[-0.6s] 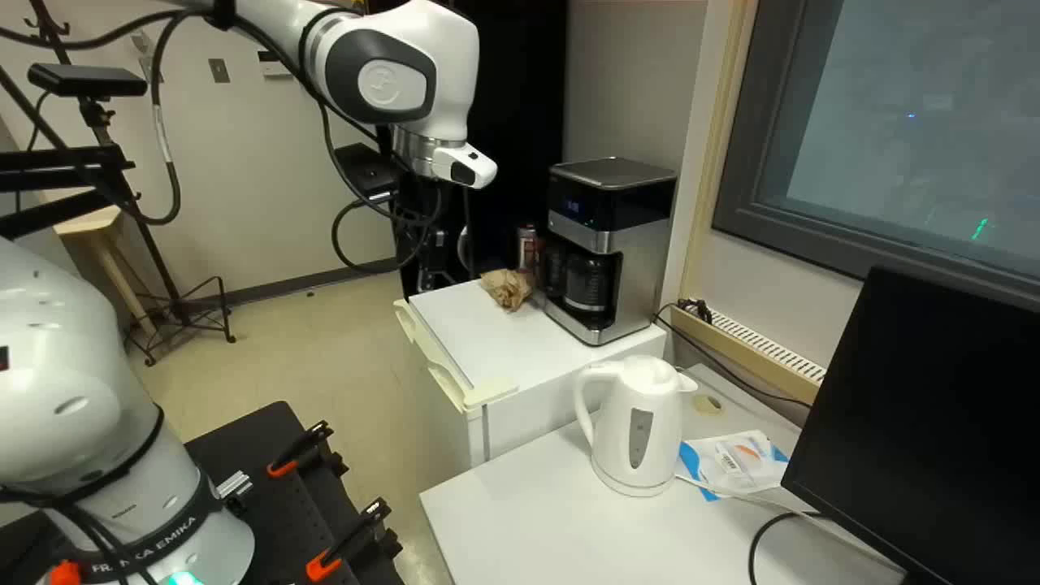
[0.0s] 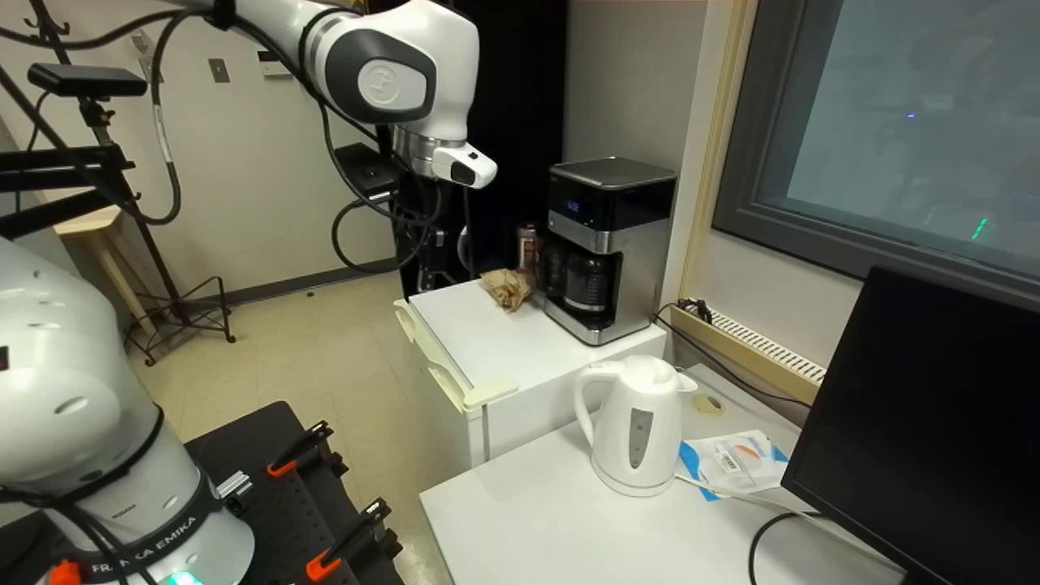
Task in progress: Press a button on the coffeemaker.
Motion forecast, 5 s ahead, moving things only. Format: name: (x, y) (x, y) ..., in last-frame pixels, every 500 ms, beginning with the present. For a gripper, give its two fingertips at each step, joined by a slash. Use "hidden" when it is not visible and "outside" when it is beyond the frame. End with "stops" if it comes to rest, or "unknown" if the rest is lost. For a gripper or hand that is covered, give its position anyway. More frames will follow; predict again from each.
gripper: (427, 291)/(406, 263) (458, 290)/(424, 270) (499, 286)/(458, 279) (515, 274)/(498, 277) (532, 254)/(531, 255) (554, 237)/(553, 237) (569, 238)/(569, 239) (579, 234)/(579, 234) (585, 233)/(585, 234) (585, 233)/(585, 233) (563, 239)/(562, 239)

